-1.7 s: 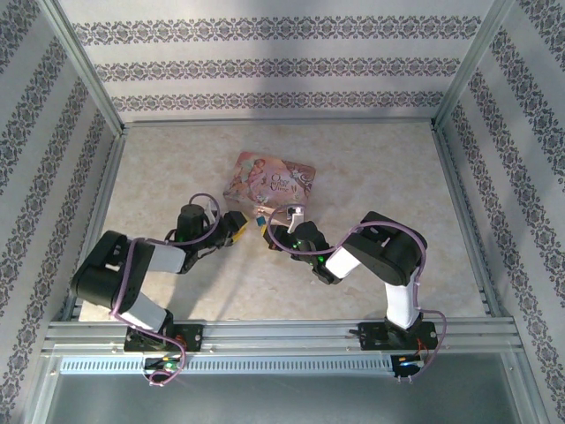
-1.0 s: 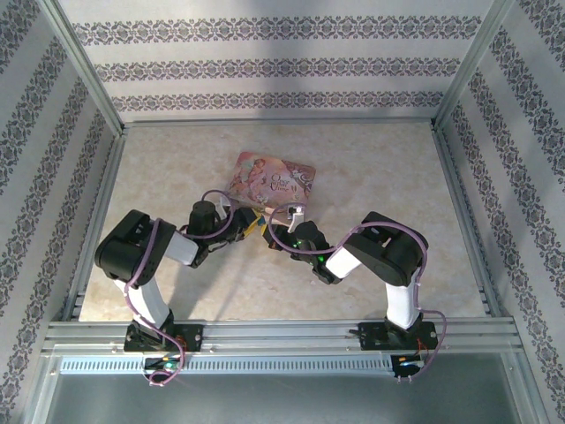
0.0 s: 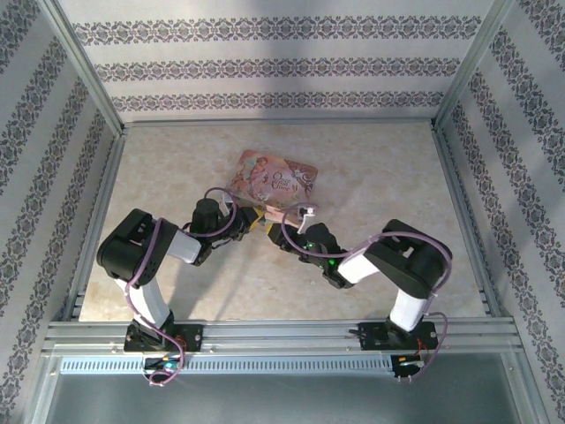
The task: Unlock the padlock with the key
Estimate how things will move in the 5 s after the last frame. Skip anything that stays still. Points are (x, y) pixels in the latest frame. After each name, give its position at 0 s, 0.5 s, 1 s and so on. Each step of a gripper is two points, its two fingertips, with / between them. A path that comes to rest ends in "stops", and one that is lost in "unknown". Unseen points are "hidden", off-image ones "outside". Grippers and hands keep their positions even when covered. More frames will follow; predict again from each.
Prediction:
small blue padlock: (262, 220) (265, 219) (267, 217) (270, 218) (270, 218) (269, 218) hidden hidden hidden (275, 223) (276, 223)
robot's left gripper: (260, 216)/(261, 215) (264, 209)/(265, 208) (267, 212)/(267, 211) (269, 213)/(270, 212) (268, 214)/(269, 213) (269, 215)/(270, 214) (268, 212)/(269, 211) (266, 210)/(267, 209) (268, 221)/(269, 220) (270, 224)/(273, 219) (248, 214)/(254, 204)
robot's right gripper: (268, 227)/(273, 229) (283, 228)/(299, 218) (291, 242)/(301, 220) (278, 230)/(281, 217) (274, 228)/(276, 218) (272, 226)/(273, 221) (272, 220)/(272, 219) (271, 218)/(271, 218) (273, 228)/(273, 227) (276, 229)/(276, 229) (280, 232)/(280, 232)

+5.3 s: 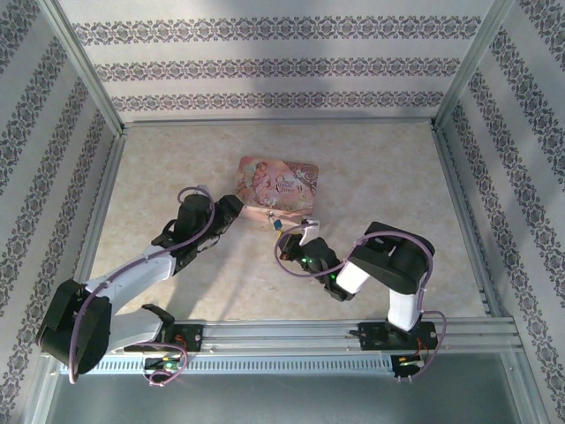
pink illustrated tin box: (276, 190) (276, 191) (275, 191) (274, 190) (268, 188) stops
small silver key: (280, 231) (265, 232) (260, 226) (264, 224) (266, 223) (267, 223) (267, 223) (267, 224) (268, 226) (269, 230) (271, 230)
robot's left gripper: (233, 212)/(240, 202) (218, 210)/(228, 199) (223, 192)/(238, 183) (230, 203)/(245, 196) (233, 212)/(245, 205) stops
robot's right gripper: (281, 232)/(281, 232) (282, 236)/(286, 236) (285, 226)/(295, 228) (283, 213)/(292, 217) (290, 198)/(299, 201) (280, 214)/(290, 214) (273, 213)/(282, 213) (271, 213)/(278, 213) (273, 215)/(278, 215) (276, 216)/(278, 216) (280, 216)/(280, 216)

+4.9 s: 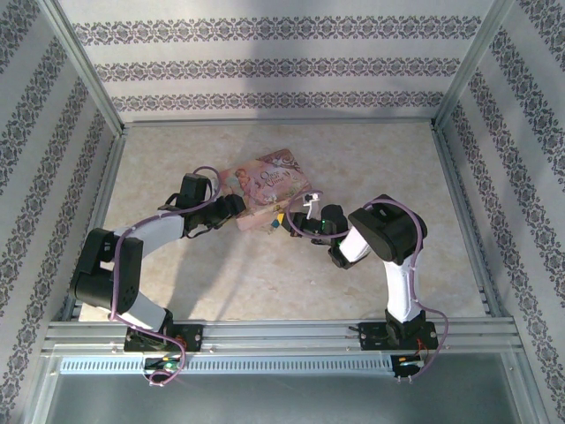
pink illustrated tin box: (265, 189) (264, 189) (263, 188) (260, 188) (259, 188) (256, 187) (253, 185) stops
small blue padlock: (275, 223) (278, 220) (280, 218) (279, 216) (282, 212) (291, 215) (308, 230) (317, 239) stops
small silver key: (270, 231) (274, 228) (277, 226) (276, 223) (280, 219) (288, 222) (305, 237) (318, 246) (322, 248) stops
robot's left gripper: (233, 216)/(245, 208) (233, 219)/(244, 211) (234, 219)/(245, 211) (237, 223)/(248, 214) (240, 226)/(251, 216) (237, 226)/(249, 216) (226, 214)/(238, 204) (215, 206)/(230, 195) (187, 200)/(209, 188) (142, 212)/(172, 196) (137, 219)/(170, 207)
robot's right gripper: (279, 216)/(279, 216) (283, 213)/(283, 213) (283, 210)/(283, 210) (283, 209)/(284, 209) (287, 205)/(288, 205) (298, 203)/(299, 204) (314, 218)/(314, 219) (323, 245)/(324, 245) (334, 227)/(343, 228) (369, 201)/(388, 205) (380, 204)/(410, 210)

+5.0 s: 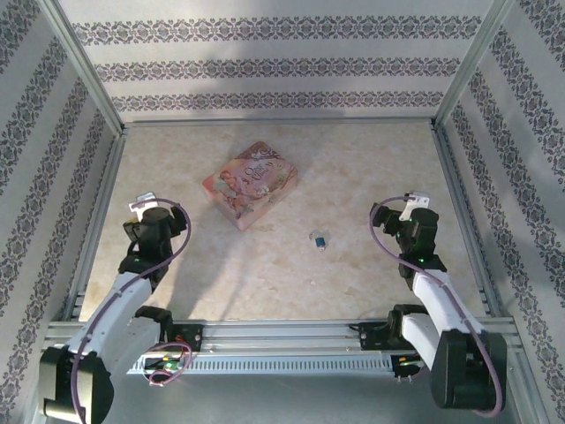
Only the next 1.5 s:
robot's left gripper: (137, 219)/(170, 208) (142, 219)/(173, 210) (159, 205)/(189, 201) (163, 200)/(193, 198)
robot's right gripper: (380, 204)/(409, 210) (373, 196)/(402, 200) (369, 193)/(397, 195) (367, 195)/(396, 196)

